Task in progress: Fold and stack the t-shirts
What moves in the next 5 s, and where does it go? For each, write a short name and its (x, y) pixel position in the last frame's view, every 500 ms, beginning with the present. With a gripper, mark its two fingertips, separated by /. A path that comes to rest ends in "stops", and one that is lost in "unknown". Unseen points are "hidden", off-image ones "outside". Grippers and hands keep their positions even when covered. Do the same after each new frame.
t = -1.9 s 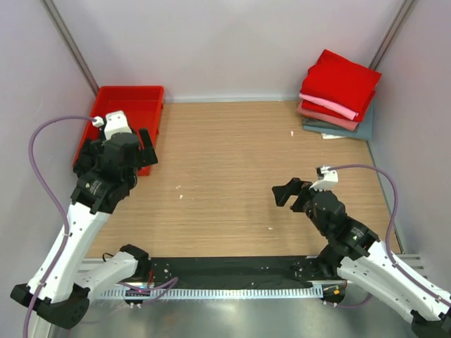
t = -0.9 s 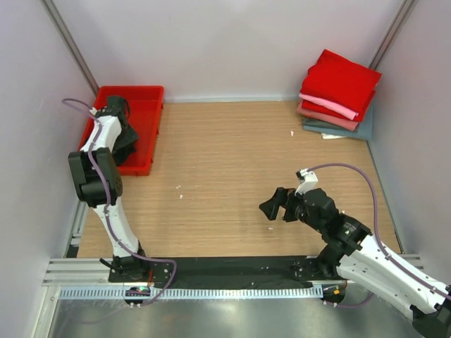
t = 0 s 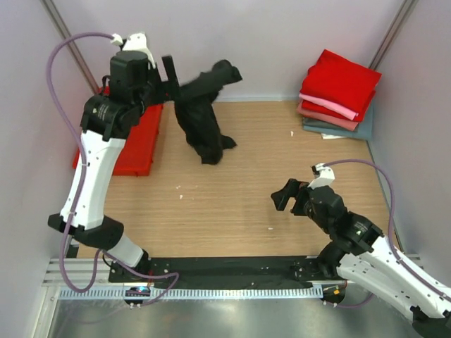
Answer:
black t-shirt: (205, 113) (231, 146) (235, 151) (235, 151) (235, 151) (235, 151) (235, 151) (239, 150) (261, 145) (269, 178) (269, 178)
robot's left gripper: (153, 91)/(182, 86) (159, 164)/(186, 164) (137, 176)/(164, 176) (135, 175)/(162, 175) (135, 175)/(162, 175) (136, 176)/(163, 175) (136, 176)/(163, 175) (136, 176)/(163, 176) (137, 176)/(163, 176) (173, 180)/(198, 181) (190, 179)/(210, 178)
robot's right gripper: (272, 194)/(295, 196) (276, 182)/(301, 187) (233, 143)/(254, 145) (234, 144)/(247, 146) (238, 142)/(238, 142) (232, 132)/(244, 133) (239, 150)/(242, 151) (238, 126)/(238, 126) (305, 145)/(329, 156) (300, 172)/(325, 183) (295, 178)/(320, 187)

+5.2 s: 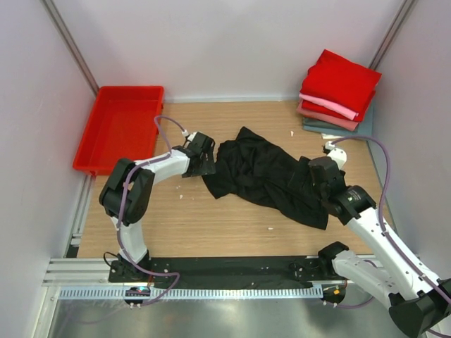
black t-shirt: (269, 178) (265, 178) (211, 175) stops
robot's left gripper: (192, 175)/(210, 172) (200, 167)/(200, 167) (151, 160)/(156, 159) (153, 183)/(164, 182) (148, 185)/(169, 183) (146, 185)/(167, 182) stops
robot's right gripper: (292, 179)/(317, 187) (287, 179)/(312, 187) (276, 185)/(297, 191) (237, 192)/(257, 193) (222, 167)/(242, 165) (220, 167)/(235, 165) (227, 168)/(228, 168) (222, 172)/(232, 171) (217, 174)/(230, 172) (223, 173)/(223, 173) (218, 162)/(230, 160)

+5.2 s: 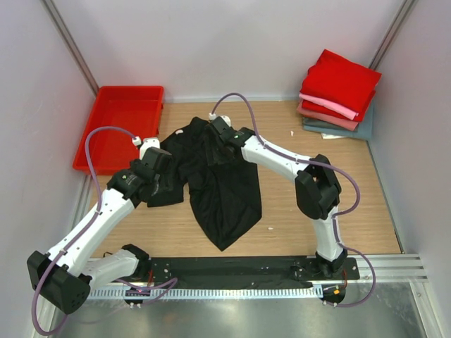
black t-shirt: (211, 177) (211, 177) (211, 177) (213, 174) (232, 171) (233, 171) (233, 171) (233, 171) (234, 171) (236, 165) (236, 154)
robot's left gripper: (146, 184)/(165, 182) (146, 184)/(165, 182) (146, 184)/(165, 182) (146, 184)/(165, 182) (150, 186)/(168, 184) (161, 199)/(177, 194) (165, 203)/(180, 198) (164, 204)/(180, 199) (168, 203)/(173, 201) (168, 184)/(168, 184) (143, 137)/(143, 137)
robot's right gripper: (211, 163)/(226, 160) (212, 172)/(226, 169) (222, 171)/(222, 171) (242, 156)/(243, 156) (288, 166)/(310, 169) (252, 207)/(269, 207) (248, 214)/(264, 216) (247, 216)/(258, 217) (252, 218)/(252, 218) (275, 182)/(276, 182) (329, 136)/(329, 136)

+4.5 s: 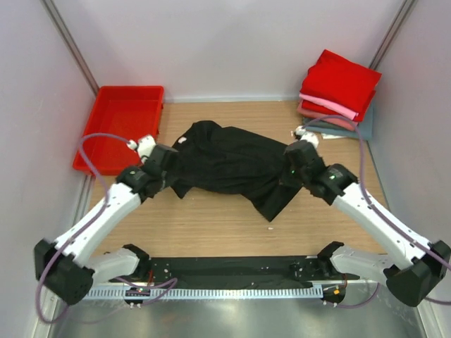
black t-shirt: (236, 164) (236, 154) (257, 179) (240, 182) (240, 192) (241, 177) (241, 177) (238, 180) (236, 190) stops
robot's left gripper: (167, 178)/(167, 178) (143, 135)/(143, 135) (120, 130)/(120, 130) (118, 99)/(118, 99) (183, 121)/(189, 120) (174, 125)/(198, 126) (181, 171)/(201, 171) (183, 164)/(201, 164) (174, 176)/(194, 177) (143, 172)/(169, 169) (127, 191)/(152, 185)
robot's right gripper: (280, 176)/(280, 176) (333, 136)/(333, 136) (380, 156)/(380, 156) (372, 118)/(372, 118) (302, 140)/(320, 142) (291, 132)/(313, 137) (273, 169)/(291, 173) (271, 180)/(286, 188) (277, 192)/(296, 202) (226, 139)/(240, 139) (192, 147)/(203, 144)

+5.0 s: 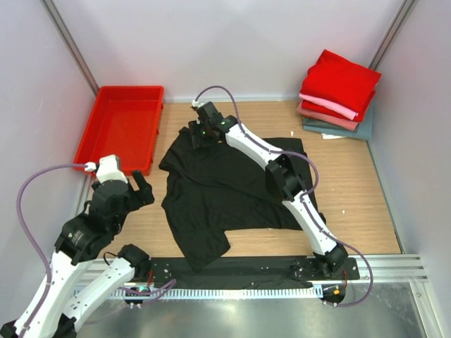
robot's left gripper: (126, 192)/(150, 185) (119, 194)/(142, 185) (119, 195)/(141, 185) (118, 195)/(140, 185) (118, 194)/(139, 185) (118, 194)/(139, 185) (118, 194)/(139, 185) (118, 194)/(139, 184) (177, 208)/(195, 207) (185, 258)/(204, 258) (191, 260)/(193, 260)
robot's right gripper: (192, 147)/(202, 145) (184, 147)/(194, 142) (192, 144)/(201, 139) (193, 146)/(201, 141) (198, 142)/(198, 142) (205, 137)/(205, 137) (251, 90)/(258, 98) (223, 98)/(235, 102) (299, 127)/(325, 136) (289, 172)/(311, 182) (289, 176)/(311, 187)

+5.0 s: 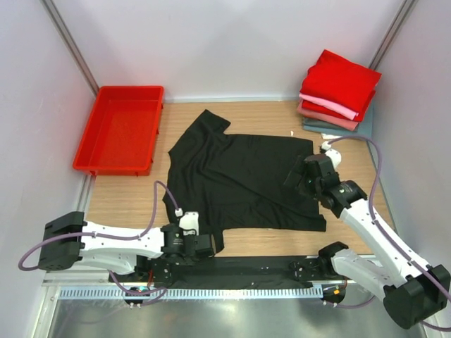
black t-shirt: (237, 184) (238, 180) (236, 182) (235, 182) (231, 184) (228, 187) (228, 187) (231, 185) (238, 183) (237, 180) (236, 179)
robot's left gripper: (192, 258)/(192, 258) (174, 229)/(174, 229) (168, 229)/(169, 229) (168, 229)/(169, 229) (157, 222)/(158, 222) (161, 222)/(161, 221) (162, 221)/(162, 221) (171, 219)/(172, 218) (181, 206)/(182, 206) (175, 186)/(176, 186) (181, 174)/(182, 174)
robot's right gripper: (286, 180)/(310, 190) (271, 210)/(297, 215) (285, 233)/(306, 239) (278, 233)/(299, 243) (285, 229)/(299, 246) (283, 240)/(298, 252) (284, 249)/(285, 250) (301, 223)/(301, 223) (312, 212)/(312, 212) (298, 199)/(299, 199) (304, 193)/(304, 193)

